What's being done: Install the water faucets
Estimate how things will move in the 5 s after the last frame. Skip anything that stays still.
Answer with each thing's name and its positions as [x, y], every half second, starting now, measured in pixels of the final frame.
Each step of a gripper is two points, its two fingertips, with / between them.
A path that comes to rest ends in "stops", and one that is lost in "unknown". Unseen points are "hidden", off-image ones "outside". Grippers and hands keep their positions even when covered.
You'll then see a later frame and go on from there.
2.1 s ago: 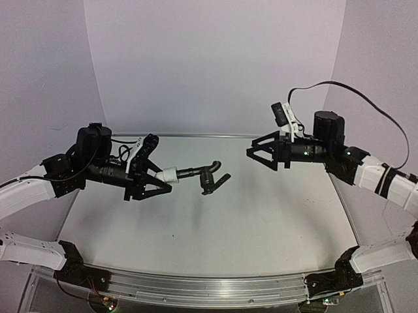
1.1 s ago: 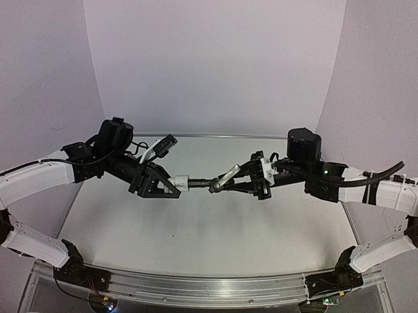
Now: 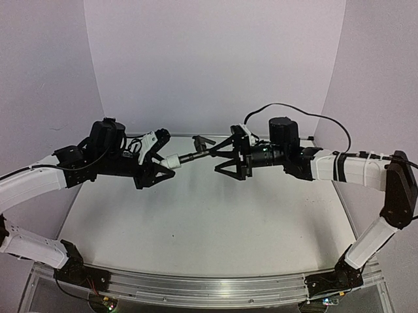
dark metal faucet: [199, 149] [205, 153] [214, 166] [213, 171] [204, 174] [207, 182] [215, 179] [218, 181] [213, 174] [204, 157] [207, 156]
white plastic pipe elbow: [170, 163] [175, 166] [181, 175] [180, 172] [173, 172] [173, 180] [178, 180] [181, 182] [180, 181] [177, 168] [182, 167]
robot's left gripper: [169, 165]/[173, 174] [174, 172]/[177, 177] [183, 185]/[184, 187] [183, 180]/[184, 184] [170, 167]/[173, 176] [172, 183]/[173, 190] [181, 188]/[180, 191] [184, 191]/[182, 193] [185, 193]/[183, 194] [175, 166]/[179, 172] [179, 171]/[185, 176]
robot's right gripper: [212, 151]/[217, 168] [239, 185]/[239, 153] [223, 180]/[222, 149] [215, 167]/[215, 162] [201, 158]/[203, 166] [227, 142]/[238, 148] [240, 200]/[235, 163] [232, 198]/[227, 162] [219, 185]/[218, 174] [207, 156]/[208, 156] [215, 158]/[224, 170]

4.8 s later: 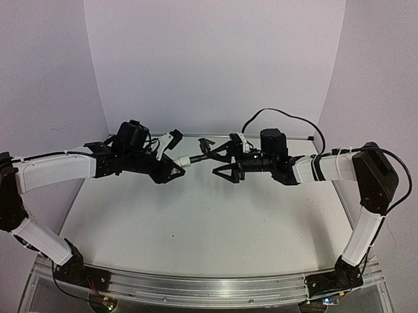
dark metal faucet: [203, 151] [215, 166] [216, 175] [215, 182] [207, 184] [206, 186] [208, 185] [209, 185] [207, 173] [208, 171] [211, 175]
white plastic pipe elbow: [181, 163] [184, 175] [184, 182] [184, 178] [175, 177] [172, 180] [175, 180] [176, 179] [174, 173] [175, 172] [178, 175]
robot's left gripper: [178, 167]/[184, 173] [184, 183]/[186, 186] [184, 190]/[185, 192] [183, 187]/[185, 189] [172, 173]/[175, 183] [172, 185]/[173, 192] [176, 188]/[176, 192] [177, 187]/[177, 191] [169, 178]/[171, 183] [176, 177]/[177, 181] [179, 183]/[179, 186]
robot's right gripper: [209, 154]/[214, 170] [217, 180]/[224, 152] [216, 189]/[216, 166] [210, 179]/[211, 173] [206, 167]/[206, 173] [243, 174]/[245, 144] [231, 204]/[225, 172] [214, 197]/[211, 177] [208, 175]/[208, 175] [221, 190]/[224, 168] [220, 191]/[220, 161]

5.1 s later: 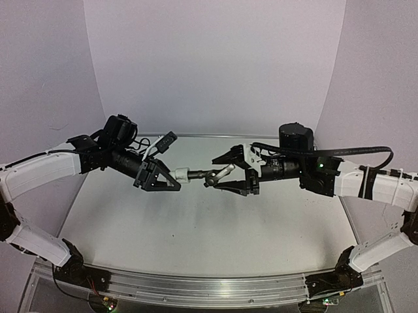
dark metal faucet: [211, 175] [207, 163] [202, 157] [205, 169] [211, 179] [211, 177] [206, 167] [210, 172] [212, 181] [212, 181] [207, 165]
white plastic pipe elbow: [179, 176] [176, 173] [171, 165] [173, 175] [179, 182] [180, 178] [176, 161] [178, 168] [180, 177] [180, 180] [177, 172]
robot's left gripper: [180, 184]/[180, 187] [178, 181]/[179, 185] [169, 168]/[172, 174] [173, 182]/[175, 185] [180, 191]/[181, 192] [181, 188]/[181, 188] [174, 165]/[178, 170] [175, 170]/[179, 175] [180, 187]/[180, 188] [182, 189]/[182, 191] [174, 176]/[176, 181]
robot's right gripper: [214, 185]/[213, 162] [208, 173]/[209, 169] [213, 150]/[218, 165] [231, 177]/[239, 150] [222, 202]/[219, 171] [212, 184]/[211, 174] [204, 166]/[204, 169] [224, 147]/[226, 160] [244, 180]/[250, 151] [217, 195]/[215, 175] [211, 163]/[211, 163]

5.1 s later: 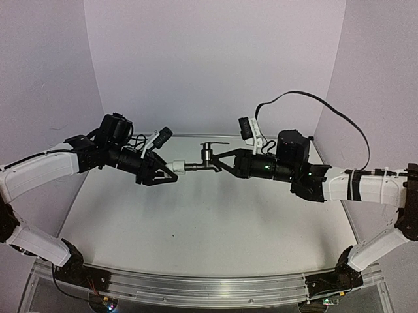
dark metal faucet: [206, 159] [209, 164] [209, 165] [210, 170] [209, 181] [202, 184] [180, 183] [139, 186] [128, 192] stops
white plastic pipe elbow: [175, 168] [177, 170] [176, 172] [179, 175] [177, 175] [173, 174] [155, 179] [121, 192] [113, 202] [110, 208] [110, 208]
robot's left gripper: [175, 173]/[177, 178] [175, 174]/[176, 180] [178, 180]/[179, 184] [179, 185]/[179, 187] [177, 179]/[179, 184] [168, 182]/[171, 186] [148, 188]/[154, 187] [118, 201]/[121, 194] [110, 209]/[114, 188] [85, 177]/[95, 154] unknown
robot's right gripper: [213, 159]/[213, 159] [227, 168]/[237, 163] [225, 197]/[225, 158] [209, 178]/[211, 160] [207, 181]/[208, 175] [197, 182]/[198, 182] [244, 151]/[262, 155] [273, 146]/[295, 153] [284, 140]/[305, 150] [300, 133]/[324, 141] unknown

